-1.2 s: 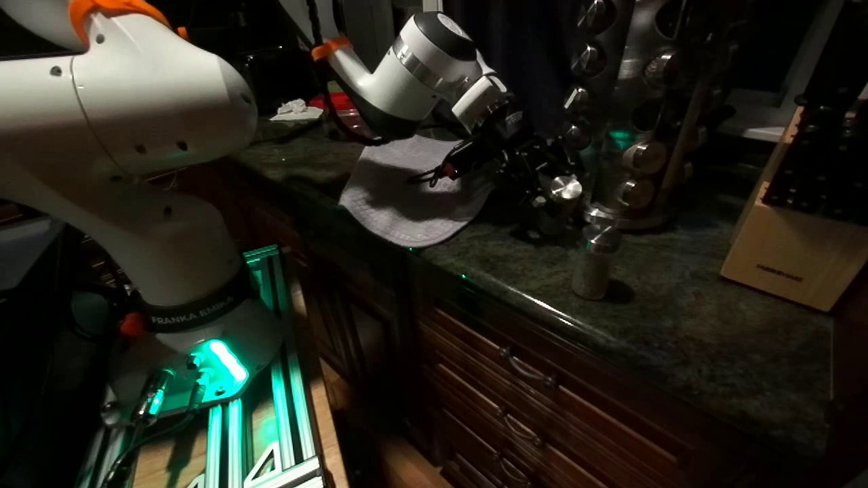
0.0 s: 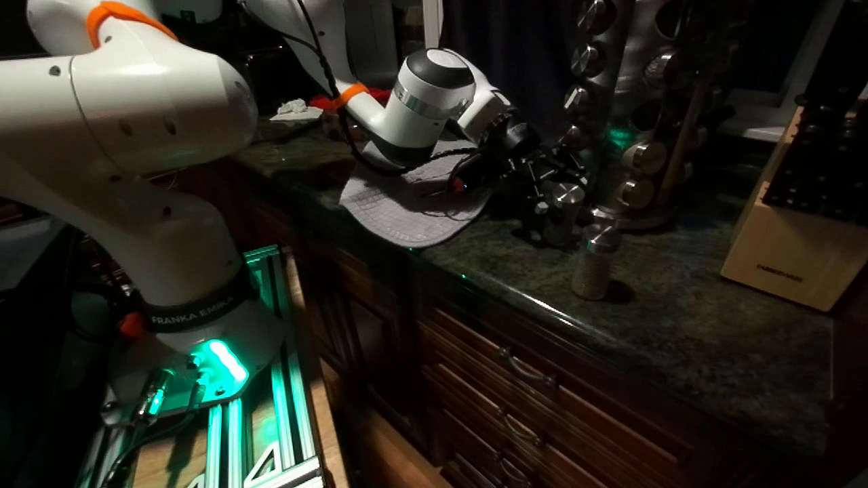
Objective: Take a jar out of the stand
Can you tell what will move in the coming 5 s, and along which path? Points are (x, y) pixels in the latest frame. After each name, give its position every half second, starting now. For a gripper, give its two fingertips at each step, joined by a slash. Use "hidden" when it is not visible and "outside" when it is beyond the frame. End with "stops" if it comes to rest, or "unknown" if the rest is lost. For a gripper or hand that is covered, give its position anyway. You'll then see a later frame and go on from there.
black robot gripper: (544, 217)/(583, 202) (536, 202)/(581, 191) (529, 186)/(579, 180) (523, 176)/(578, 172) outside outside outside outside outside outside outside

